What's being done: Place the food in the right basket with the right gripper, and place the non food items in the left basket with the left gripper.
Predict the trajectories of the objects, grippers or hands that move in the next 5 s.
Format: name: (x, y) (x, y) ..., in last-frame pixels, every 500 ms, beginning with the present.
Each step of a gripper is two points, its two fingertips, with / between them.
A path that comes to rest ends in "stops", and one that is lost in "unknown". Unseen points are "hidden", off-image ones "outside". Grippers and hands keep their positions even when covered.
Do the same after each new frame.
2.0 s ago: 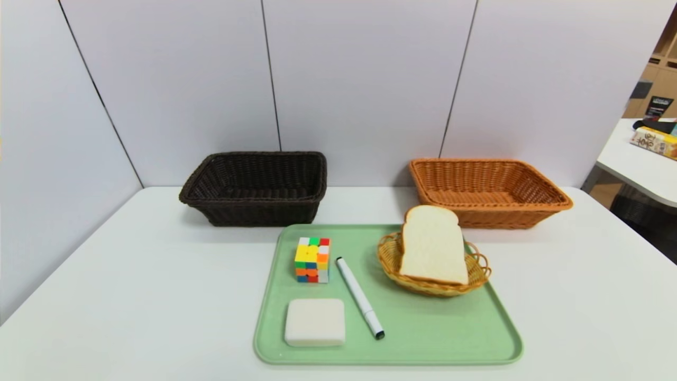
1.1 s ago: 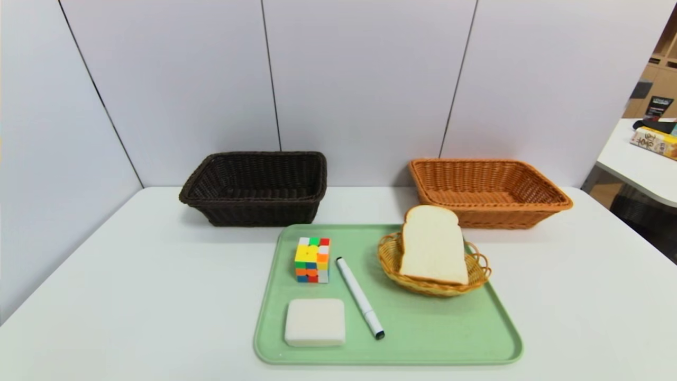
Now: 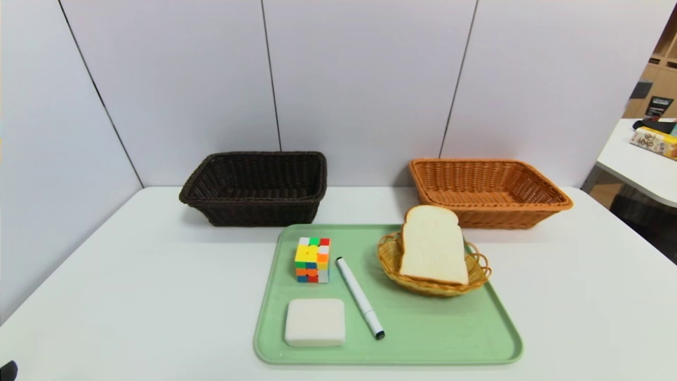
robot's left gripper: outside/(8, 367) outside/(62, 305) (37, 253)/(103, 253) (123, 235)/(177, 239) (201, 221)/(255, 223) (258, 225)/(316, 225) (285, 245)/(344, 242) (288, 253)/(344, 254) (290, 261)/(343, 263) (290, 263)/(342, 264) (291, 258)/(341, 258)
robot's right gripper: outside outside (660, 281)/outside (627, 265)/outside (572, 241)/(622, 233) (550, 241)/(598, 232) (547, 257)/(596, 247) (546, 259)/(594, 249) (551, 266)/(599, 256) (559, 272)/(608, 262) (564, 273)/(614, 264)

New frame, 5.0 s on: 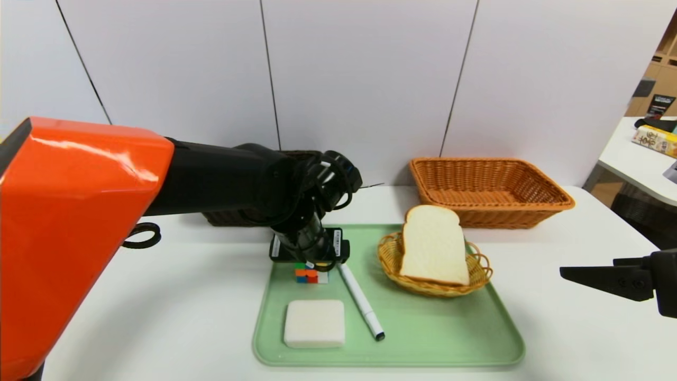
Rubik's cube: (312, 260) (312, 260) (309, 260) (288, 214) (236, 153) (236, 169) (236, 184) (235, 187) (233, 190) (233, 192) hidden
robot's left gripper: (291, 258)/(341, 258) (289, 259)/(338, 259) (298, 259)/(326, 259) (283, 212)/(315, 212) (225, 145)/(255, 149) (229, 151)/(254, 156) (229, 172)/(252, 175) (222, 176)/(252, 181) (211, 151)/(250, 157) (226, 135)/(278, 140) (267, 186)/(324, 203)
robot's right gripper: (564, 273)/(614, 264) (568, 277)/(619, 268) (570, 276)/(620, 267) (574, 274)/(626, 266) (575, 274)/(626, 266) (575, 282)/(627, 274) (575, 287)/(628, 280) (572, 281)/(624, 274) stops

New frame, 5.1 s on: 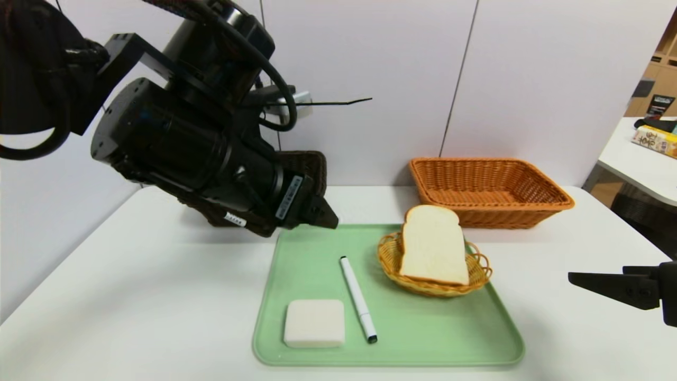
robot's left gripper: (274, 193)/(330, 213) (304, 250)/(335, 309) (321, 268)/(331, 337) (318, 282)/(321, 346) (318, 285)/(323, 346) (317, 284)/(323, 343) (318, 286)/(324, 346) (316, 290)/(322, 352) (316, 292)/(322, 353) (316, 295)/(322, 355) (317, 306)/(321, 341)
robot's right gripper: (572, 280)/(623, 272) (574, 284)/(625, 276) (575, 294)/(627, 286) (577, 296)/(629, 289) stops

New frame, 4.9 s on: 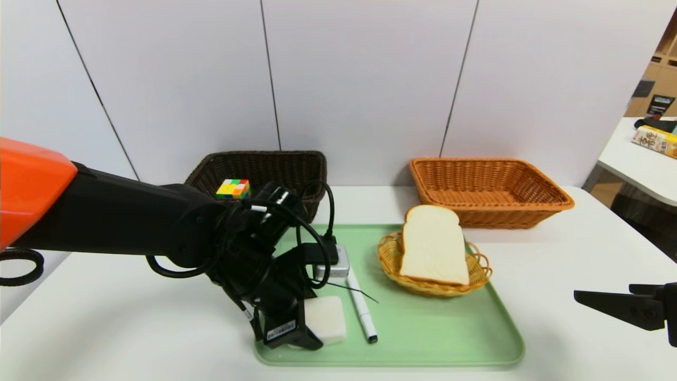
white soap bar: (316, 321) (315, 305) (309, 247) (302, 198) (295, 183) (289, 169) (285, 181) (286, 196) stops
robot's left gripper: (317, 304)/(321, 344) (318, 300)/(322, 334) (320, 240)/(333, 269) (295, 186)/(312, 206) (278, 152)/(296, 164) (280, 164)/(299, 171) (275, 180)/(293, 186) (270, 172)/(297, 180) (257, 138)/(291, 146) (273, 135)/(318, 142) (284, 173)/(343, 174)
robot's right gripper: (578, 298)/(630, 290) (578, 297)/(631, 290) (578, 298)/(631, 290) (579, 302)/(631, 295) (578, 302)/(631, 294) (578, 308)/(631, 301) (580, 311)/(634, 305) (582, 311)/(636, 306) (582, 310)/(636, 304) (579, 299)/(633, 294) (579, 300)/(632, 295)

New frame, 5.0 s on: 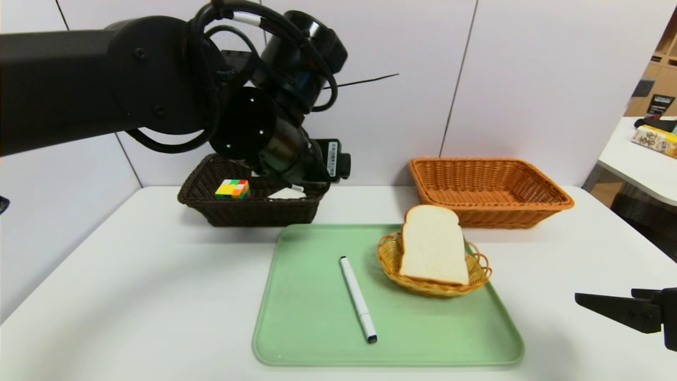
white marker pen: (359, 300) (359, 300) (359, 300) (359, 300) (359, 300) (359, 300) (359, 300) (359, 300) (355, 300) (339, 263) (299, 198)
robot's left gripper: (284, 173)/(343, 174) (304, 219)/(364, 218) (315, 255)/(373, 260) (320, 271)/(376, 275) (321, 283)/(376, 287) (325, 289)/(379, 293) (329, 295)/(384, 297) (337, 295)/(374, 296) (352, 296)/(357, 296) (338, 259)/(343, 260) (275, 171)/(280, 172)

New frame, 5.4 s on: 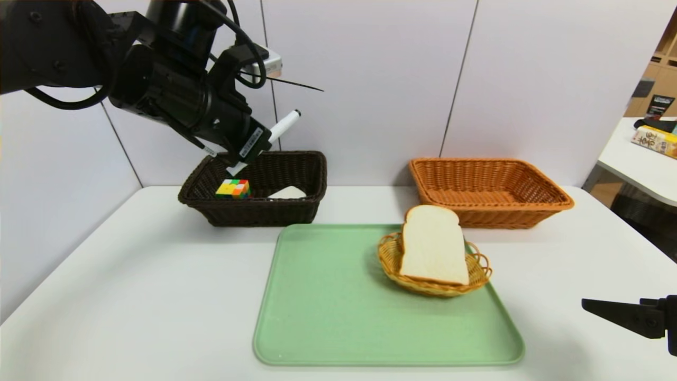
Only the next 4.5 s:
white marker pen: (263, 142) (268, 157) (273, 171) (275, 193) stops
robot's left gripper: (264, 141)/(268, 144) (265, 156)/(267, 160) (278, 169)/(279, 172) (277, 169)/(284, 183) (269, 146)/(290, 168) (258, 136)/(299, 141) (248, 173)/(300, 178) (248, 213)/(302, 230) (253, 226)/(308, 250) (255, 229)/(309, 252)
robot's right gripper: (586, 306)/(641, 304) (586, 308)/(641, 307) (586, 313)/(642, 312) (586, 313)/(642, 312) (586, 307)/(642, 306) (586, 270)/(641, 270) (573, 234)/(624, 235) (543, 207)/(589, 209) (494, 197)/(527, 203) (473, 204)/(498, 220)

